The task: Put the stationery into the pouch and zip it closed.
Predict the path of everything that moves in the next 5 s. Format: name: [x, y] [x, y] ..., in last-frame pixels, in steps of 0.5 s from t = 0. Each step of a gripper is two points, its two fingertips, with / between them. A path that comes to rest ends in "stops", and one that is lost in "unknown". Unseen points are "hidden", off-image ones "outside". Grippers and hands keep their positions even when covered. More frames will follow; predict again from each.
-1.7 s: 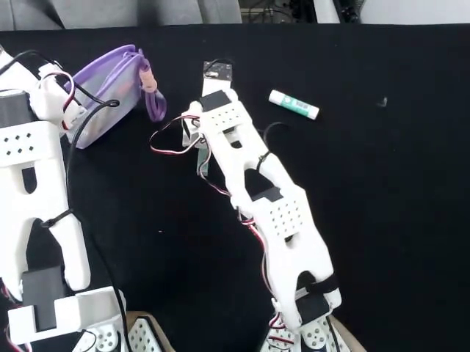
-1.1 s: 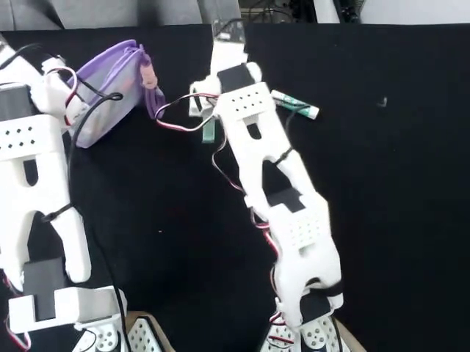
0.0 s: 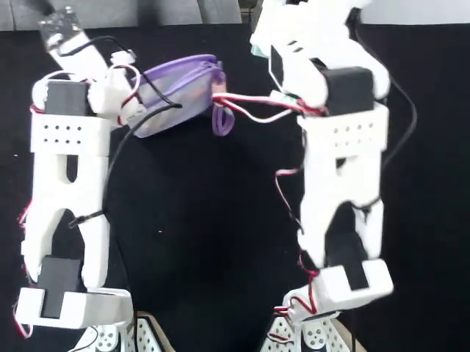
purple mesh zipper pouch: [175, 95] [191, 103] [208, 110] [224, 118] [224, 118] [224, 117] [222, 110] [222, 107] [219, 110] [193, 105] [156, 96]
mint green highlighter: [267, 37] [271, 49] [275, 61] [279, 73] [258, 77] [236, 81] [231, 75] [228, 72] hidden hidden hidden
left gripper: [142, 103]/[147, 100] [158, 108]/[163, 105] [174, 112]/[178, 110] [189, 117]/[194, 116] [189, 117]/[194, 116] [189, 117]/[194, 116] [188, 115]/[192, 114] [189, 115]/[193, 114] [184, 114]/[189, 112] [158, 109]/[163, 107] [126, 107]/[131, 104]
right gripper: [266, 16]/[283, 21] [268, 30]/[289, 33] [270, 44]/[296, 46] [272, 57]/[303, 59] [249, 63]/[276, 63] [225, 70]/[250, 68] [220, 63]/[243, 62] [217, 62]/[249, 57] [239, 59]/[287, 50] [283, 36]/[336, 34] [303, 23]/[354, 21]

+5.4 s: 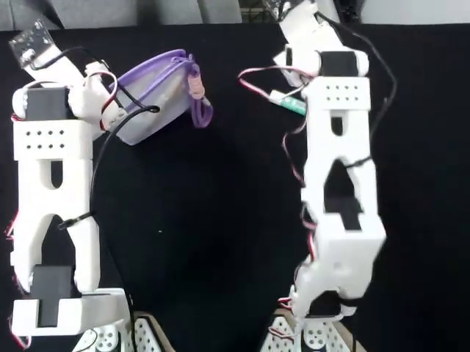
purple mesh zipper pouch: [153, 97] [153, 97] [156, 98] [156, 98] [156, 98] [156, 98] [156, 98] [156, 98] [156, 98] [156, 98] [164, 100]
green and white glue stick: [294, 105] [294, 105] [294, 105] [294, 105] [303, 78] [300, 42] [298, 6] [290, 14] [282, 22] [273, 31] [274, 51]
left gripper: [123, 108]/[128, 105] [123, 108]/[128, 105] [126, 109]/[130, 106] [126, 109]/[130, 106] [126, 109]/[130, 106] [126, 109]/[130, 106] [126, 109]/[130, 106] [126, 109]/[130, 106] [126, 109]/[130, 106] [126, 109]/[130, 106] [135, 111]/[140, 108]
right gripper: [295, 55]/[330, 37] [296, 89]/[323, 66] [290, 111]/[305, 88] [291, 111]/[297, 98] [301, 84]/[308, 72] [299, 51]/[313, 42] [297, 18]/[317, 12] [285, 29]/[309, 22] [273, 39]/[301, 32] [261, 50]/[292, 43] [260, 68]/[291, 60]

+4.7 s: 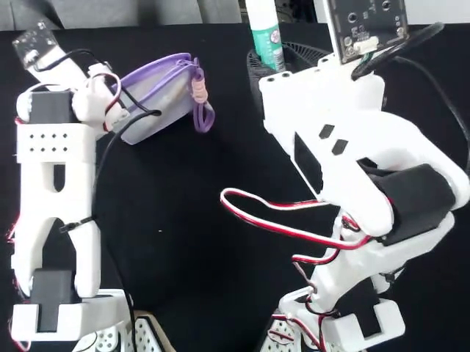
purple mesh zipper pouch: [157, 98] [168, 101] [198, 110] [232, 130] [239, 131] [239, 131] [239, 131] [239, 130] [236, 128] [233, 125] [233, 125]
green and white glue stick: [266, 33] [280, 63] [268, 76] [261, 81] [252, 94] [253, 101] [241, 117] [230, 133] [224, 133] [220, 131] [220, 130]
left gripper: [127, 109]/[131, 106] [141, 111]/[145, 109] [160, 114]/[164, 112] [195, 128]/[200, 126] [199, 130]/[203, 128] [199, 130]/[203, 128] [199, 129]/[203, 128] [198, 129]/[203, 128] [195, 127]/[200, 125] [192, 125]/[197, 123] [192, 125]/[196, 123]
right gripper: [253, 53]/[284, 45] [264, 78]/[296, 70] [251, 81]/[283, 73] [246, 82]/[275, 76] [239, 95]/[264, 91] [239, 102]/[264, 98] [244, 94]/[284, 85] [248, 86]/[303, 72] [305, 88]/[374, 81] [351, 97]/[426, 97] [303, 128]/[362, 120]

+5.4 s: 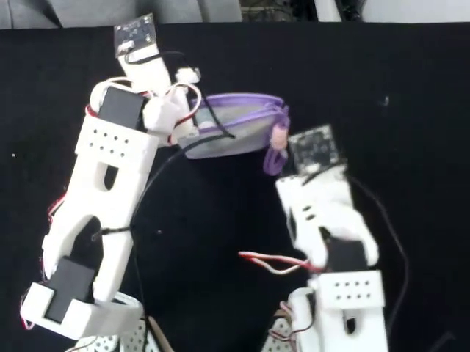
purple mesh zipper pouch: [233, 125] [232, 126] [232, 126] [232, 125] [232, 124] [231, 123] [231, 124] [231, 125] [232, 129] [234, 132] [253, 164]
green and white glue stick: [219, 129] [219, 131] [219, 131] [219, 130] [218, 129] [218, 128] [218, 128] [218, 130] [220, 135] [222, 139] [234, 167]
left gripper: [192, 124]/[196, 122] [191, 125]/[195, 124] [191, 125]/[195, 124] [191, 125]/[195, 124] [191, 125]/[195, 124] [191, 125]/[195, 124] [191, 125]/[195, 124] [181, 120]/[191, 117] [159, 108]/[182, 99] [136, 95]/[173, 81] [113, 125]/[164, 117]
right gripper: [283, 150]/[334, 143] [276, 161]/[325, 154] [274, 158]/[323, 148] [271, 152]/[306, 145] [269, 147]/[288, 141] [277, 141]/[288, 137] [292, 136]/[305, 127] [291, 114]/[305, 100] [287, 64]/[300, 53] [283, 15]/[295, 7] [273, 31]/[286, 23]

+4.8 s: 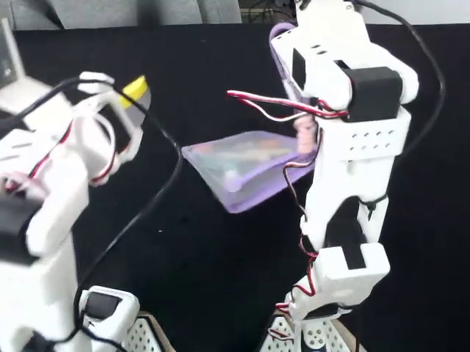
purple mesh zipper pouch: [253, 167] [252, 158] [250, 153] [249, 148] [247, 134] [247, 108] [244, 83] [230, 78] [216, 74] [202, 104] [187, 143]
green and white glue stick: [234, 170] [236, 163] [235, 159] [231, 155] [224, 144] [227, 114] [227, 80] [220, 68] [212, 55] [195, 98] [177, 155]
left gripper: [84, 95]/[144, 76] [156, 169]/[194, 179] [200, 220]/[230, 241] [212, 200]/[241, 214] [206, 147]/[234, 155] [212, 116]/[240, 119] [206, 86]/[233, 83] [187, 73]/[214, 70] [168, 60]/[195, 56] [154, 48]/[182, 43] [140, 37]/[171, 30]
right gripper: [279, 35]/[292, 28] [263, 25]/[277, 17] [256, 18]/[269, 10] [260, 20]/[273, 12] [268, 30]/[282, 22] [278, 46]/[290, 38] [274, 86]/[287, 77] [253, 144]/[265, 136] [232, 202]/[243, 195] [224, 220]/[235, 212] [220, 228]/[230, 219]

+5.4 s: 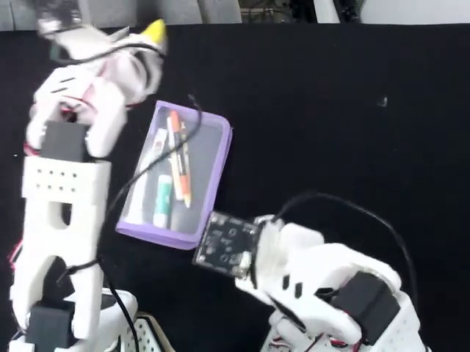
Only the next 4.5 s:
purple mesh zipper pouch: [175, 175] [185, 151] [195, 127] [189, 128] [188, 133] [204, 149] [207, 176] [179, 181] [164, 183] [158, 183]
green and white glue stick: [162, 201] [182, 183] [201, 165] [193, 172] [195, 175] [216, 189] [223, 220] hidden hidden [142, 214]
left gripper: [129, 27]/[162, 20] [121, 72]/[151, 67] [113, 117]/[140, 114] [100, 141]/[125, 138] [121, 159]/[146, 157] [171, 169]/[195, 170] [179, 169]/[201, 172] outside outside outside
right gripper: [217, 235]/[225, 224] [239, 155]/[250, 143] [261, 75]/[275, 61] [251, 76]/[266, 61] [237, 88]/[252, 70] [220, 109]/[236, 89] [177, 146]/[192, 127] [114, 153]/[124, 136] [76, 141]/[84, 126] [54, 115]/[62, 103]

